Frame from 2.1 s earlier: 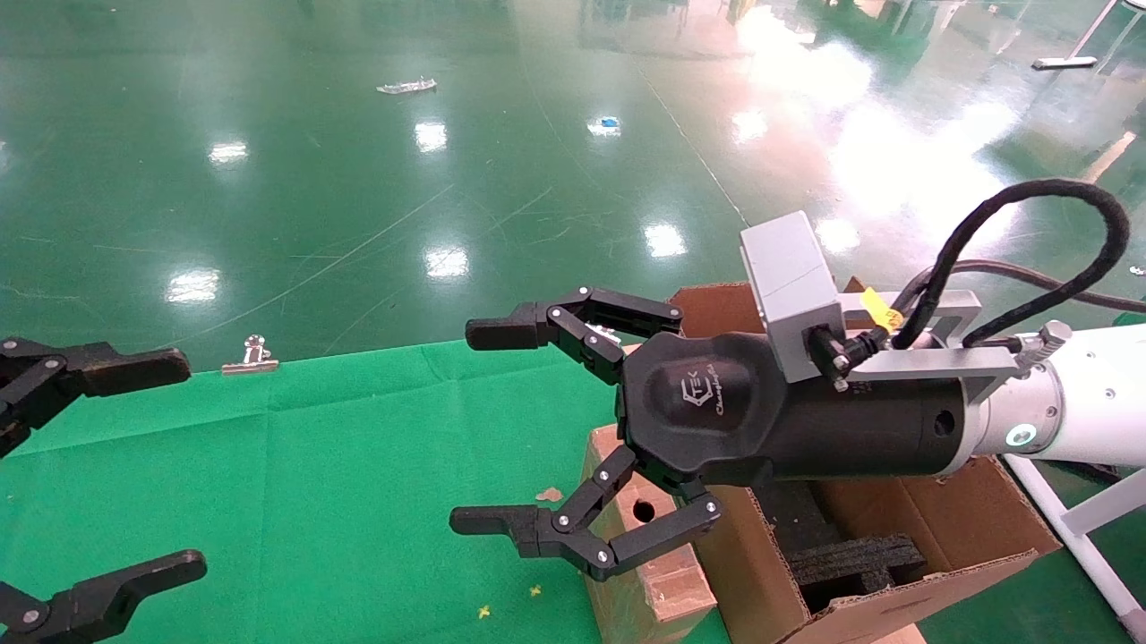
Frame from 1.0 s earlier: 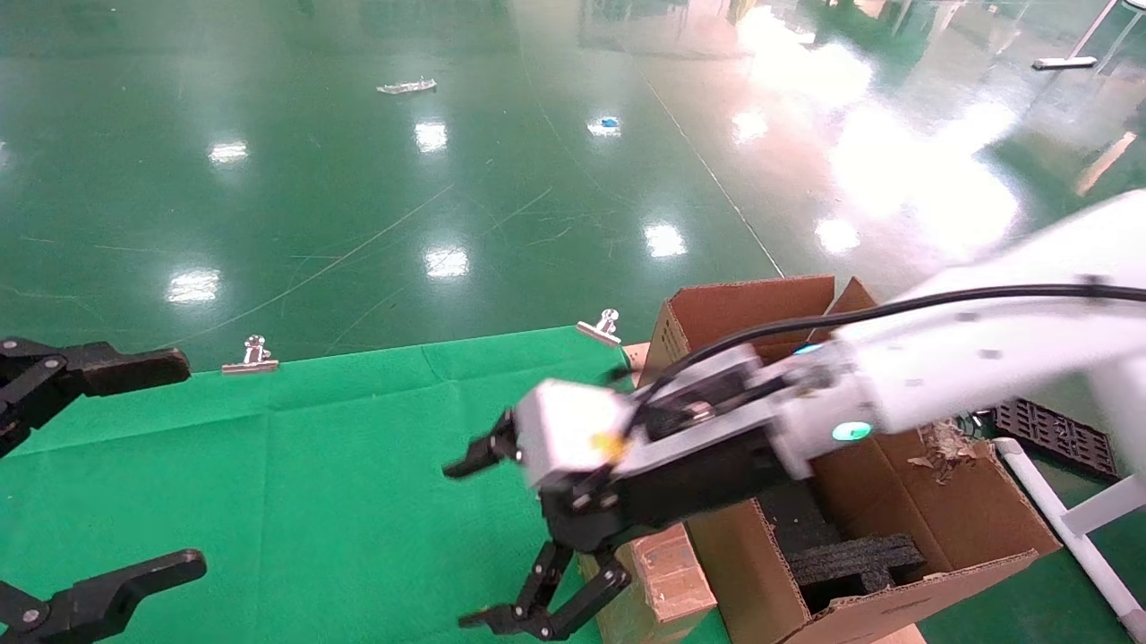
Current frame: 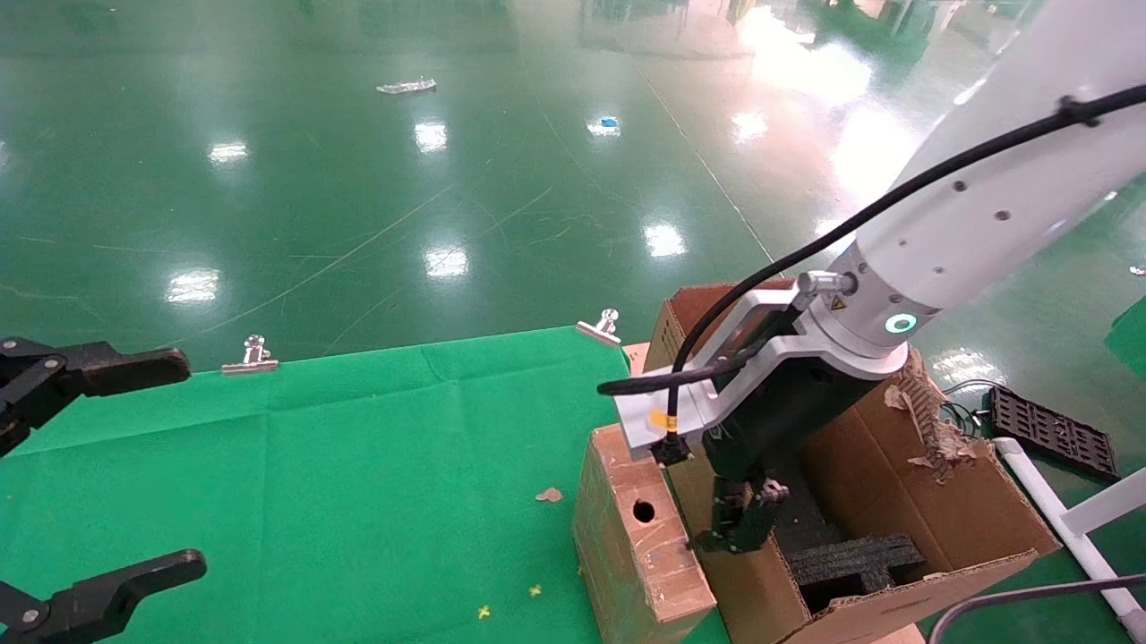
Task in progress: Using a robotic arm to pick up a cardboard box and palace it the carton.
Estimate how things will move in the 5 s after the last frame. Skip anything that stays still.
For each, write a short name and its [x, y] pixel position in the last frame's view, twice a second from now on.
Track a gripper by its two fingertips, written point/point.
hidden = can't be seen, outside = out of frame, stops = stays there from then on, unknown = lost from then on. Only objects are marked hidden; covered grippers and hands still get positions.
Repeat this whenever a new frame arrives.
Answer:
small brown cardboard box: [641, 549] [641, 549] [641, 549] [643, 548] [649, 542] [646, 527] [691, 311] [825, 274] [897, 404] [891, 445] [880, 460]
robot's left gripper: outside/[41, 452] outside/[41, 452] outside/[41, 452] outside/[41, 452] outside/[45, 455] [75, 615]/[68, 470] [97, 563]/[92, 502] [100, 537]/[99, 524] [100, 542]/[98, 519] [93, 575]/[88, 494] [69, 625]/[62, 465]
robot's right gripper: [669, 537]/[637, 450] [674, 539]/[676, 455] [629, 545]/[673, 490] [633, 567]/[676, 510] [646, 578]/[683, 525] [652, 560]/[675, 527] [676, 326]/[687, 315] [850, 293]/[862, 287] [897, 401]/[909, 397] [904, 444]/[917, 441] [885, 467]/[897, 464]

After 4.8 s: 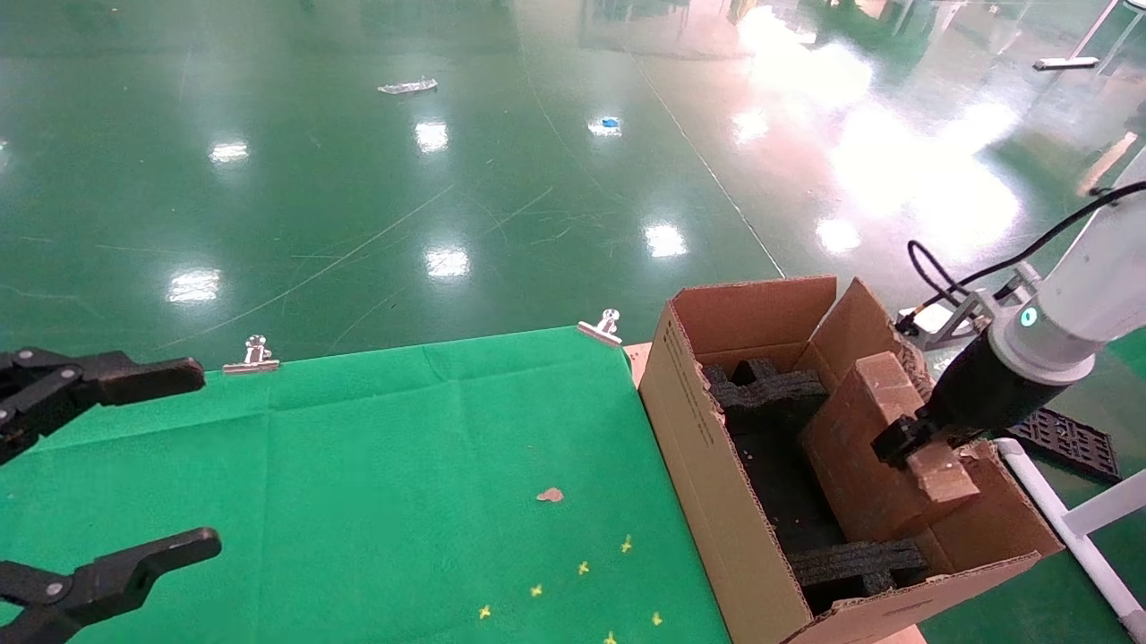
small brown cardboard box: [885, 458] [872, 462] [859, 467] [858, 463] [829, 480] stops
robot's left gripper: [81, 605]/[74, 475] outside/[48, 456] outside/[41, 452] stops
robot's right gripper: [896, 462]/[909, 459] [866, 472]/[877, 469] [864, 482]/[874, 479] [863, 474]/[881, 469] [843, 425]/[882, 414] [825, 270]/[878, 252] [770, 247]/[820, 225] [634, 305]/[671, 273] [538, 358]/[567, 306] [485, 428]/[503, 335] [478, 529]/[482, 380]

